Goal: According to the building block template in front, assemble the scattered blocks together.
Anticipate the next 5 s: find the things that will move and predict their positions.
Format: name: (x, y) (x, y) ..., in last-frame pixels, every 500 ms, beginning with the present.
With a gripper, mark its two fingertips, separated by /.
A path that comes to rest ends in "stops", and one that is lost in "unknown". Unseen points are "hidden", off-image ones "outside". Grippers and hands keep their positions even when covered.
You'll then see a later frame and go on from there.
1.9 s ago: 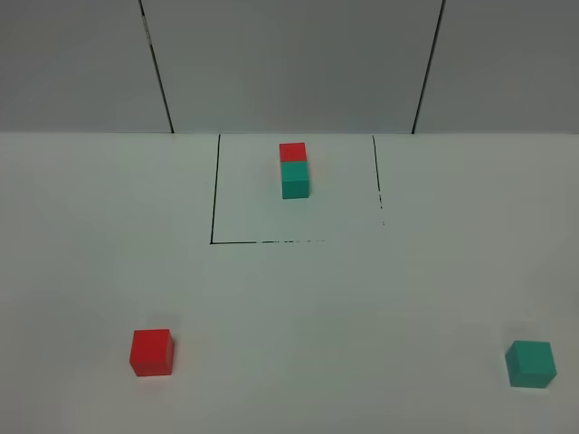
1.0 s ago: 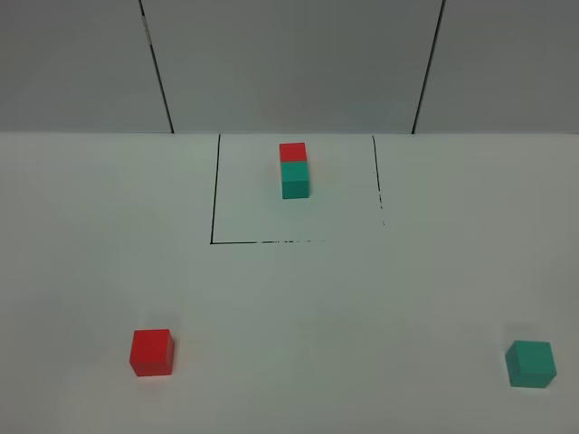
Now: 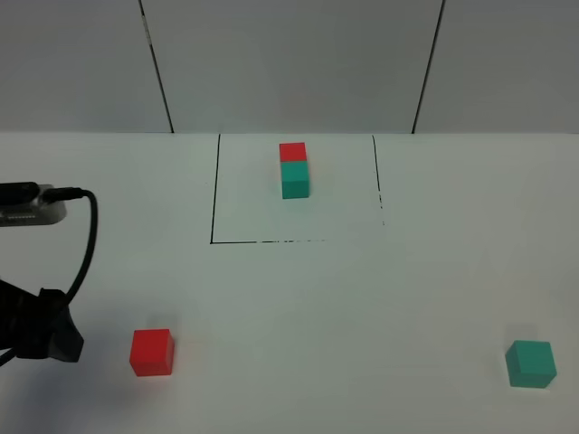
red cube: (152, 353) (152, 353) (152, 353) (152, 353) (152, 353) (152, 353) (152, 353) (152, 353) (148, 358) (146, 360) (169, 283)
left gripper: (73, 361)/(0, 362) (137, 355)/(46, 355) (158, 352)/(73, 353) (178, 350)/(100, 352) (191, 353)/(117, 357) (193, 361)/(120, 365) (190, 365)/(119, 369) (186, 369)/(114, 372) (177, 375)/(121, 377) (170, 377)/(129, 379) (187, 305)/(157, 283)

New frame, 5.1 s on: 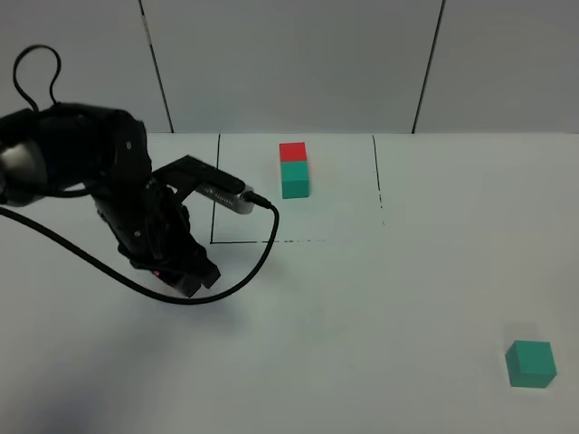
red cube: (173, 270) (253, 282) (308, 300) (323, 315) (323, 320) stops
left gripper: (190, 294)/(161, 268) (259, 313)/(247, 278) (306, 336)/(307, 295) (321, 352)/(323, 309) (322, 357)/(324, 313) (321, 359)/(323, 313) (312, 357)/(319, 289) (303, 296)/(281, 241) (177, 245)/(102, 208) (86, 325)/(49, 309) (3, 399)/(0, 402)

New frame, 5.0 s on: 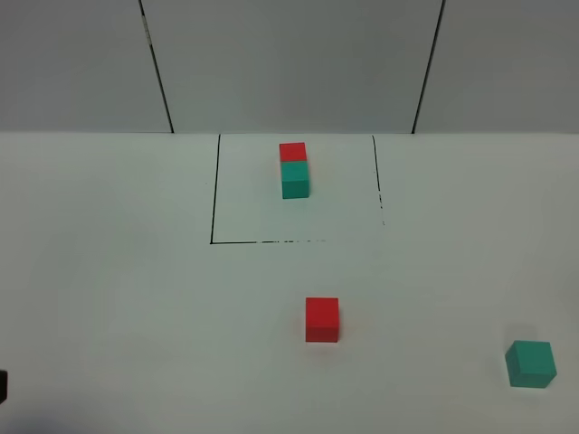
right gripper: outside outside outside outside outside outside outside outside (489, 364)/(577, 369) (493, 380)/(577, 384) (505, 377)/(560, 379)

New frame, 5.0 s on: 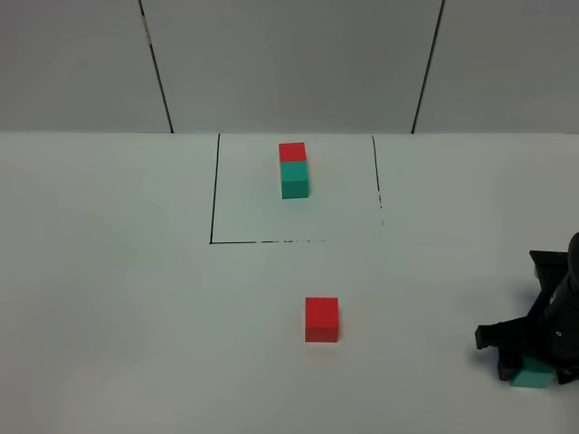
green cube: (531, 364) (535, 330) (463, 303) (403, 311) (377, 321) (367, 324) (361, 324) stops
right gripper: (504, 380)/(561, 383) (513, 349)/(555, 333) (459, 337)/(467, 300) (403, 348)/(402, 306) (378, 358)/(377, 314) (368, 362)/(367, 318) (362, 363)/(362, 319) stops

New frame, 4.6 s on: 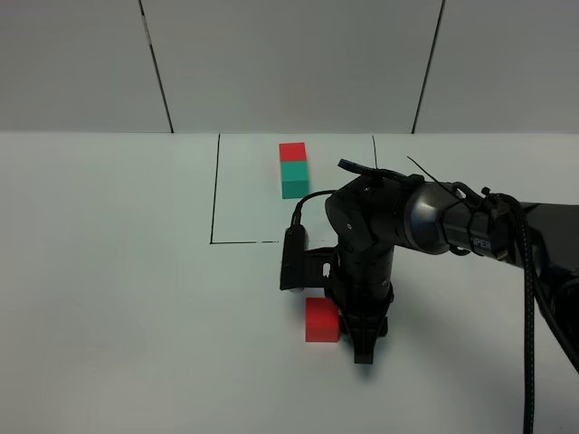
green cube: (359, 323) (358, 322) (358, 322) (356, 322) (352, 323) (349, 323) stops
right gripper: (363, 363)/(360, 318) (364, 363)/(360, 318) (364, 363)/(359, 318) (382, 345)/(377, 299) (420, 306)/(416, 256) (459, 268)/(456, 214) (490, 249)/(486, 192) (497, 268)/(496, 210) (454, 316)/(475, 264) (390, 363)/(395, 292) (346, 359)/(356, 288)

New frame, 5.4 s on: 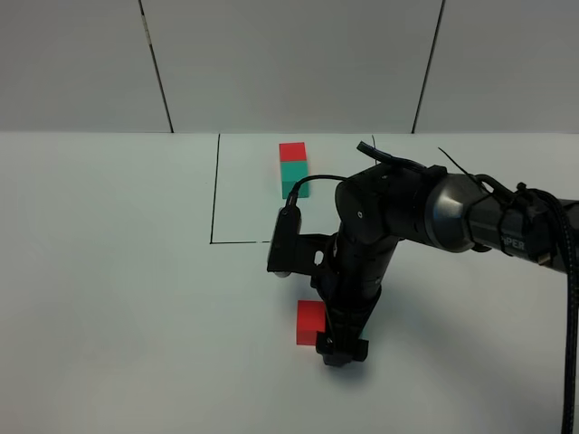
red cube: (313, 323) (313, 323) (313, 323) (313, 308) (301, 284) (309, 278) (304, 283) stops
green cube: (346, 324) (346, 324) (346, 324) (347, 318) (330, 308) (312, 305) (305, 309) stops
right gripper: (335, 364)/(344, 296) (329, 365)/(338, 297) (328, 367)/(337, 300) (315, 355)/(337, 298) (269, 324)/(333, 290) (288, 304)/(333, 297) (283, 306)/(326, 301) (288, 311)/(328, 308) (284, 313)/(329, 309) (268, 317)/(351, 311) (339, 211)/(425, 227)

